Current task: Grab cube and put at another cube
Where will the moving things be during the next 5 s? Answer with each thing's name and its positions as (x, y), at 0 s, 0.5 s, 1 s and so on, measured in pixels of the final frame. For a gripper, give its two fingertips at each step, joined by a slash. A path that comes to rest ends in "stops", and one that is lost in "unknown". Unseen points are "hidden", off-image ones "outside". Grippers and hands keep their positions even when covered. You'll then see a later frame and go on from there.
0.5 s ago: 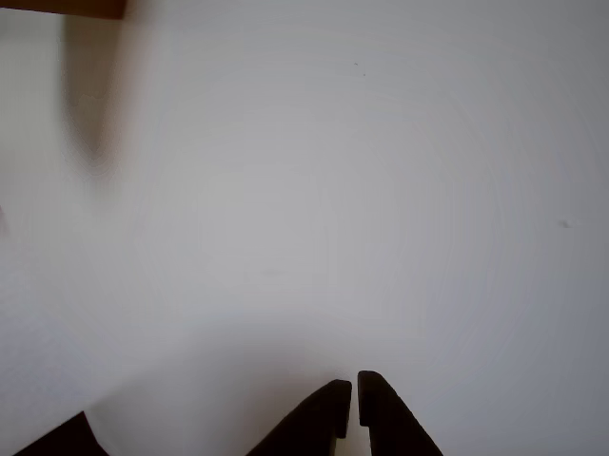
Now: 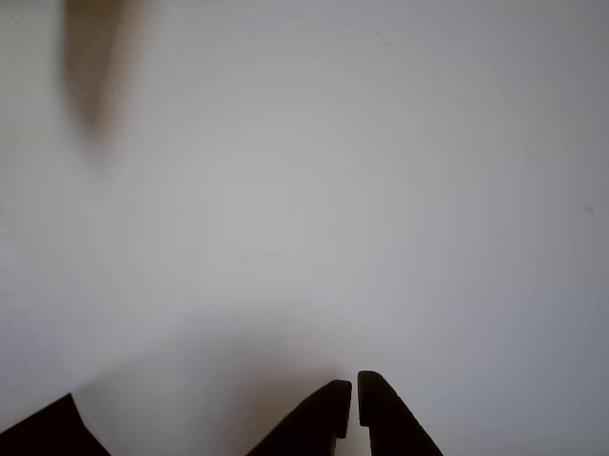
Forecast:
green-topped wooden cube: hidden hidden hidden (230, 173) (257, 294) (229, 362) (250, 375) (257, 377) stops
black robot gripper: (345, 381)/(364, 371) (257, 381)/(365, 369) (168, 381)/(366, 367) (95, 382)/(366, 366) (85, 384)/(366, 366) (93, 383)/(366, 366) (132, 381)/(366, 366) (150, 380)/(366, 366) stops

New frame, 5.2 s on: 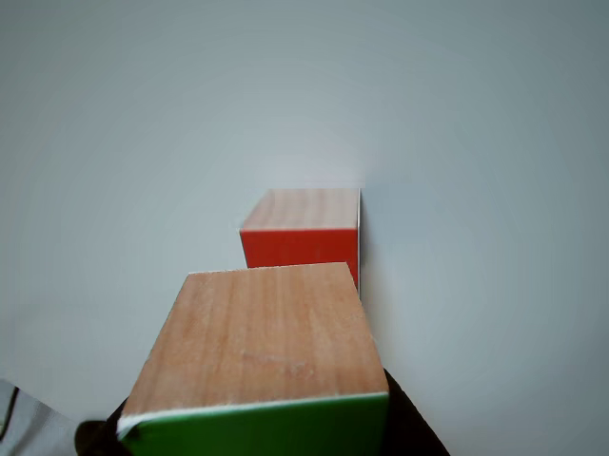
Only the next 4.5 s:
green-topped wooden cube: (257, 376) (257, 376) (257, 376) (264, 358) (297, 268) (331, 178) (381, 85) (473, 2) hidden hidden
black robot gripper: (150, 380)/(366, 366) (150, 380)/(366, 366) (150, 380)/(366, 366) (144, 381)/(366, 366) (110, 386)/(366, 365) (76, 391)/(366, 365) (96, 390)/(366, 366) (305, 373)/(364, 370) (345, 381)/(364, 371) (345, 381)/(364, 371)

